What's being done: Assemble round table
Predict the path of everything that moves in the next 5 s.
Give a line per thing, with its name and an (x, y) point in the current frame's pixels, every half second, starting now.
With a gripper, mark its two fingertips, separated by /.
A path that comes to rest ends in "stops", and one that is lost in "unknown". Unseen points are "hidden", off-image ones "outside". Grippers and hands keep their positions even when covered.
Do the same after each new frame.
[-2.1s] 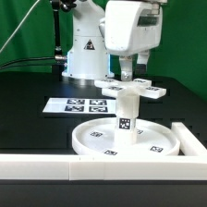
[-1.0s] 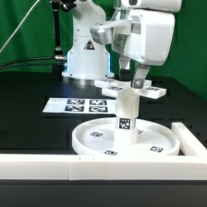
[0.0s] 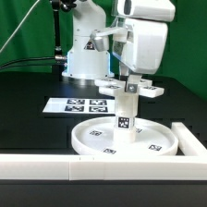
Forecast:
gripper: (130, 91)/(125, 86) (117, 91)/(127, 86) (114, 90)/(132, 87) (112, 89)/(136, 88) (117, 89)/(140, 90) (118, 88)/(139, 91) (122, 89)/(133, 92) (127, 89)/(129, 93) (129, 75)/(134, 79) (128, 77)/(144, 80) (123, 77)/(154, 78)

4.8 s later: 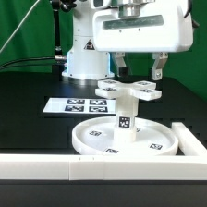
white cross-shaped table base: (128, 94) (128, 94) (128, 94) (128, 94) (128, 94) (128, 94) (128, 94) (128, 94) (123, 93) stops
white table leg: (125, 124) (125, 124) (125, 124) (125, 124) (125, 124) (125, 124) (125, 124) (125, 124) (122, 122) stops
white round tabletop: (125, 138) (125, 138) (125, 138) (125, 138) (125, 138) (125, 138) (125, 138) (125, 138) (122, 136) stops
gripper: (126, 77)/(153, 79) (120, 78)/(155, 78) (117, 80)/(153, 77) (121, 80)/(152, 77) (123, 81)/(147, 77) (125, 82)/(135, 77) (128, 85)/(128, 80) (128, 92)/(128, 85) (123, 94)/(124, 88) (119, 93)/(125, 89) (113, 93)/(131, 89)

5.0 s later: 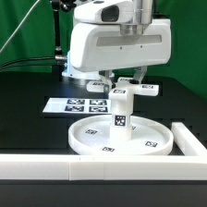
white cross-shaped table base: (123, 93) (124, 93) (126, 93) (127, 93) stops
white round tabletop: (121, 136) (122, 136) (125, 136) stops
gripper: (113, 93)/(131, 89) (112, 92)/(134, 91) (115, 90)/(139, 92) (117, 89)/(137, 93) (121, 89)/(133, 94) (126, 89)/(131, 95) (127, 70)/(137, 74) (121, 74)/(147, 77) (117, 77)/(153, 76) (119, 78)/(154, 76) (124, 79)/(153, 75)

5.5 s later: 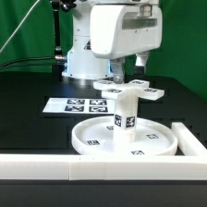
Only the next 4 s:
gripper: (123, 82)/(137, 76) (123, 82)/(129, 76) (133, 85)/(124, 78) (134, 88)/(121, 81) (133, 91)/(122, 84) (130, 91)/(123, 85) (128, 91)/(122, 86) (123, 90)/(127, 86) (119, 89)/(136, 87)

